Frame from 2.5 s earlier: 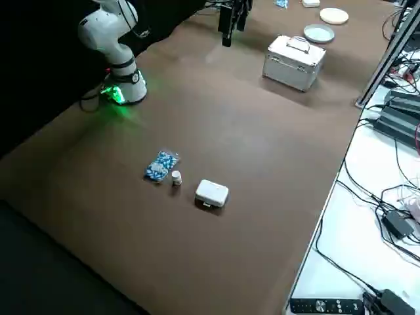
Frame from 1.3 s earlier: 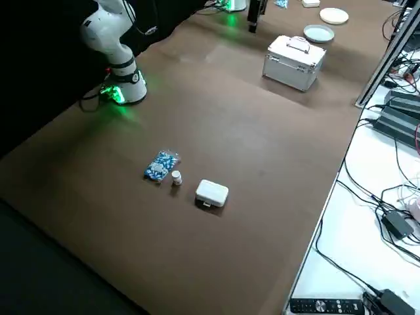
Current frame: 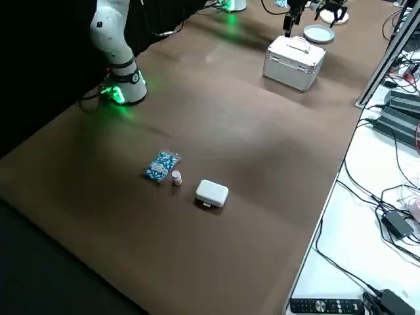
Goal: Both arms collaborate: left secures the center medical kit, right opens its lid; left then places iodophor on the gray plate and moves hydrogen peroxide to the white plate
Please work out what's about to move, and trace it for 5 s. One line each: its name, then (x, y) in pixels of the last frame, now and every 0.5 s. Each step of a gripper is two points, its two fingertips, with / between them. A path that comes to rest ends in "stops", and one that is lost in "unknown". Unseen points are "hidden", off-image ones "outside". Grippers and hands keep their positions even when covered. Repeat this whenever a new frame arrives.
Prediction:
left gripper: (287, 36)/(297, 24) (290, 34)/(300, 23) (294, 32)/(302, 22) (297, 30)/(305, 22) (296, 32)/(304, 24) (295, 34)/(304, 26) (294, 39)/(302, 31) (293, 44)/(300, 35) (294, 45)/(300, 38) (296, 46)/(300, 40) (298, 45)/(300, 42)
right gripper: (316, 20)/(331, 27) (311, 28)/(327, 35) (307, 36)/(323, 42) (302, 43)/(319, 49) (301, 45)/(317, 51) stops

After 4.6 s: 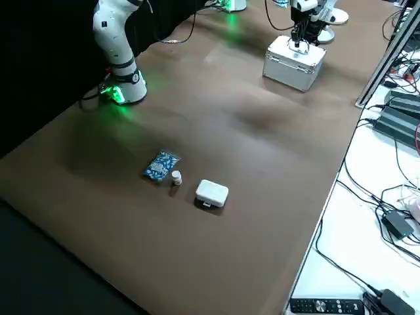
left gripper: (297, 47)/(300, 40) (298, 45)/(300, 42) (299, 45)/(300, 43) (299, 45)/(300, 43) (297, 44)/(299, 42) (296, 44)/(297, 42) (294, 44)/(295, 43) (292, 47)/(293, 45) (290, 50)/(292, 48) (288, 52)/(291, 50) (286, 56)/(291, 51)
right gripper: (299, 46)/(315, 52) (299, 46)/(315, 52) (299, 46)/(315, 52) (299, 46)/(315, 52) (299, 46)/(315, 52) (299, 46)/(315, 52) (299, 46)/(315, 52) (299, 46)/(315, 52) (299, 46)/(315, 52) (300, 43)/(316, 49) (306, 30)/(321, 37)

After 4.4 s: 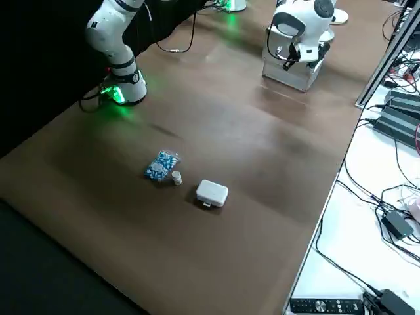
left gripper: (289, 52)/(291, 50) (286, 55)/(291, 51) (284, 59)/(292, 51) (279, 69)/(294, 52) (266, 66)/(280, 48) (255, 63)/(270, 43) (254, 57)/(270, 38) (253, 32)/(268, 14) (250, 25)/(265, 8) (245, 35)/(261, 17) (241, 44)/(256, 27)
right gripper: (299, 46)/(315, 52) (305, 33)/(320, 39) (309, 22)/(325, 28) outside outside outside (283, 28)/(299, 34) (278, 40)/(293, 45) (275, 46)/(290, 51) (276, 49)/(289, 53) (276, 51)/(287, 55)

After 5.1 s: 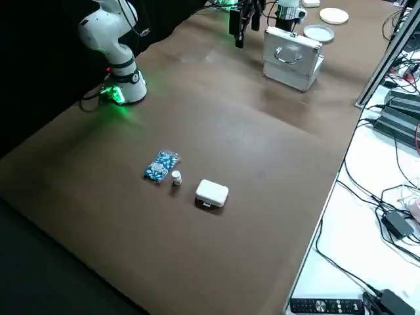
right gripper: (276, 51)/(287, 55) (278, 52)/(286, 55) (280, 54)/(285, 56) (281, 51)/(286, 53) (282, 47)/(287, 49) (287, 42)/(292, 44) (305, 29)/(312, 31) (324, 16)/(331, 18) outside outside outside

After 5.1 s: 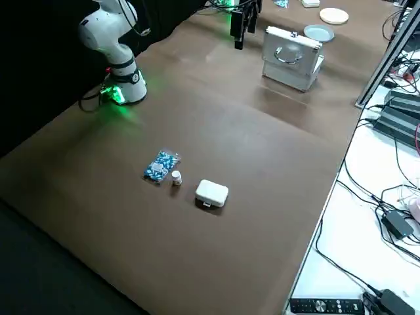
small brown iodophor bottle: hidden hidden (339, 7) (335, 12) (328, 21) (325, 25) (323, 27) (322, 28) stops
left gripper: (239, 49)/(251, 32) (238, 49)/(251, 32) (238, 49)/(250, 32) (238, 48)/(250, 32) (238, 48)/(249, 32) (238, 48)/(249, 31) (238, 48)/(249, 31) (238, 48)/(249, 32) (238, 48)/(249, 32) (236, 48)/(248, 32) (230, 46)/(243, 29)
right gripper: outside outside (335, 1)/(343, 3) (331, 6)/(339, 8) (325, 14)/(333, 16) (322, 17)/(330, 20) (320, 19)/(329, 22) (320, 18)/(330, 21) (322, 10)/(335, 15) (323, 4)/(338, 10) (323, 5)/(336, 11)

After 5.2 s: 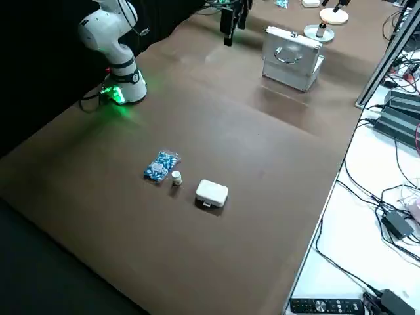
right gripper: (322, 5)/(335, 12) (315, 14)/(326, 15) (307, 23)/(317, 18) (300, 31)/(308, 21) (299, 37)/(306, 28) (297, 42)/(304, 35) (295, 47)/(302, 42) (295, 49)/(301, 44) (294, 51)/(300, 46) stops

